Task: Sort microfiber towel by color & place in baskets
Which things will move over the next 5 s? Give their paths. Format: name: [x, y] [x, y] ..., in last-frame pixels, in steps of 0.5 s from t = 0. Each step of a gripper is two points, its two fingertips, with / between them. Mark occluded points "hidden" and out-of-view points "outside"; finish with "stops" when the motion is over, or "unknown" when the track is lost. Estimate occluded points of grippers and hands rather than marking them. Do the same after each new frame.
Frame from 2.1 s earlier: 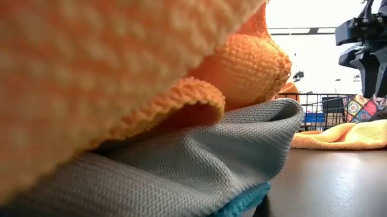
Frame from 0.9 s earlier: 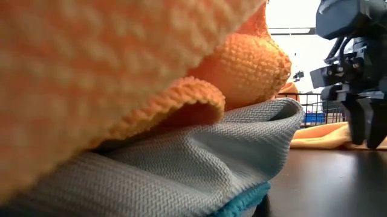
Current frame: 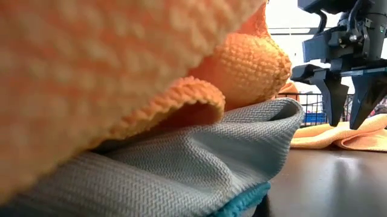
light orange microfiber towel: [343, 135] [343, 135] [343, 135] [343, 135] [343, 135] [343, 135] [343, 135] [334, 131] [300, 117] [256, 94] [263, 75]
black robot gripper: [334, 127]/[354, 130] [320, 124]/[337, 128] [307, 127]/[320, 129] [299, 130]/[312, 132] [295, 136]/[307, 139] [300, 139]/[307, 140] [302, 138]/[306, 139] [291, 116]/[295, 117] [263, 65]/[267, 66] [249, 33]/[253, 34] outside

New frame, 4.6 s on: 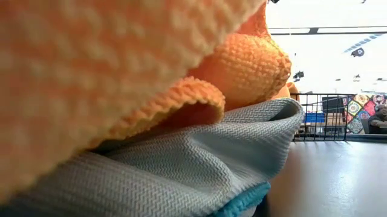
light orange microfiber towel: [255, 87] [266, 70] [275, 61] [281, 60] [285, 59] [291, 60] [289, 64] [290, 112] [291, 120] stops
black robot gripper: [249, 27]/[252, 28] outside outside outside [282, 10]/[285, 10] [282, 10]/[285, 10] [280, 11]/[283, 12] [273, 18]/[280, 17] [274, 22]/[281, 24] [278, 25]/[284, 30] [293, 4]/[299, 8]

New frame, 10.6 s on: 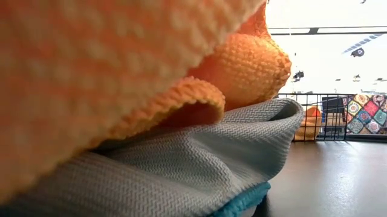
orange microfiber towel: hidden hidden hidden hidden [310, 6] [262, 10] [268, 24] [282, 39] [287, 61] [310, 116] [313, 122]
black robot gripper: outside outside outside outside outside outside outside [279, 11]/[281, 11] [280, 34]/[282, 35] [278, 46]/[285, 44] [267, 44]/[275, 43]

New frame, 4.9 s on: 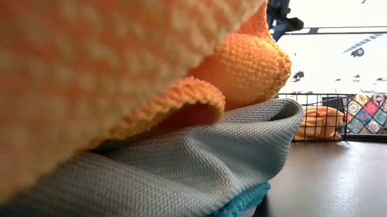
orange microfiber towel: [121, 75] [121, 75] [121, 75] [121, 75] [121, 75] [121, 75] [121, 75] [121, 77] [118, 79] [114, 78] [106, 69]
gray towel with teal trim: [172, 168] [172, 168] [172, 168] [172, 168] [172, 168] [172, 168] [172, 168] [171, 168] [165, 168] [159, 168] [147, 163]
black robot gripper: [267, 44]/[275, 43] outside outside outside outside outside outside [171, 87]/[216, 90] [168, 105]/[199, 107] [170, 108]/[184, 110] [155, 93]/[164, 95]

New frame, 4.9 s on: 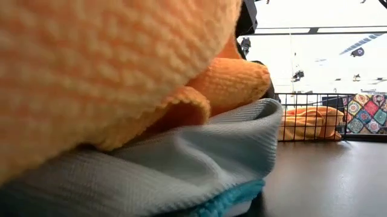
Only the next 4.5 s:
orange microfiber towel: [109, 75] [97, 48] hidden hidden [162, 6] [175, 8] [197, 11] [219, 15] [240, 24] [259, 25]
gray towel with teal trim: [152, 166] [127, 153] [126, 151] stops
black robot gripper: [166, 105]/[175, 107] [112, 45]/[120, 46] outside outside outside outside outside outside [238, 10]/[241, 10] [249, 6]/[253, 6]

